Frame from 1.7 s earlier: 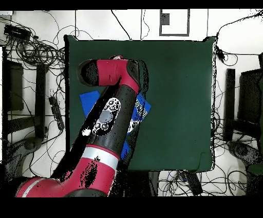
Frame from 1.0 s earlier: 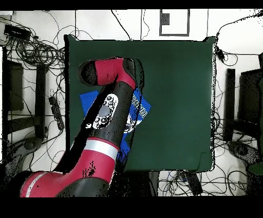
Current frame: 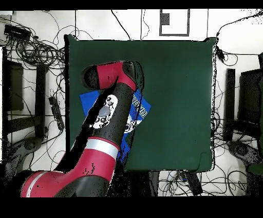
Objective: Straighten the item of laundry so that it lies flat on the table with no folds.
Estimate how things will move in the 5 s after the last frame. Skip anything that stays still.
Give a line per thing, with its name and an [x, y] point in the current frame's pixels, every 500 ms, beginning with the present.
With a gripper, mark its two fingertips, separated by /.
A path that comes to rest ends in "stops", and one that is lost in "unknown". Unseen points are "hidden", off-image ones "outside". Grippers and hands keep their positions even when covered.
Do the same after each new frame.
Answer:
gripper: [131, 72]/[133, 80] [133, 76]/[135, 84] [137, 80]/[140, 88] [137, 82]/[139, 90] [132, 82]/[135, 90] [131, 83]/[133, 90] [130, 85]/[132, 92] [126, 86]/[129, 94] [127, 90]/[127, 90] [128, 90]/[128, 90] [127, 87]/[129, 94]

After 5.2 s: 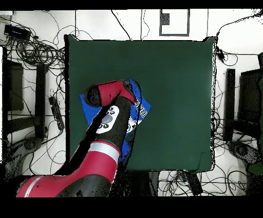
blue printed T-shirt: [115, 115] [115, 115] [115, 115] [115, 115] [115, 115] [115, 115] [115, 114] [116, 108] [116, 100] [114, 92] [112, 86]
gripper: [127, 87]/[129, 94] [126, 85]/[129, 92] [127, 85]/[130, 92] [129, 89]/[129, 89] [130, 89]/[130, 89] [129, 91]/[129, 91] [127, 90]/[127, 90] [126, 80]/[126, 80] [129, 69]/[129, 69] [120, 60]/[120, 60] [110, 54]/[110, 54]

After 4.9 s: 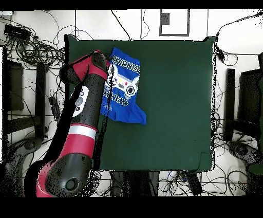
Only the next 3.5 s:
blue printed T-shirt: [112, 86] [111, 85] [113, 78] stops
gripper: [110, 54]/[110, 54] [110, 51]/[110, 51] [115, 39]/[118, 44] [119, 34]/[124, 43] [116, 35]/[121, 44] [117, 35]/[122, 45] [119, 32]/[124, 42] [122, 37]/[127, 47]

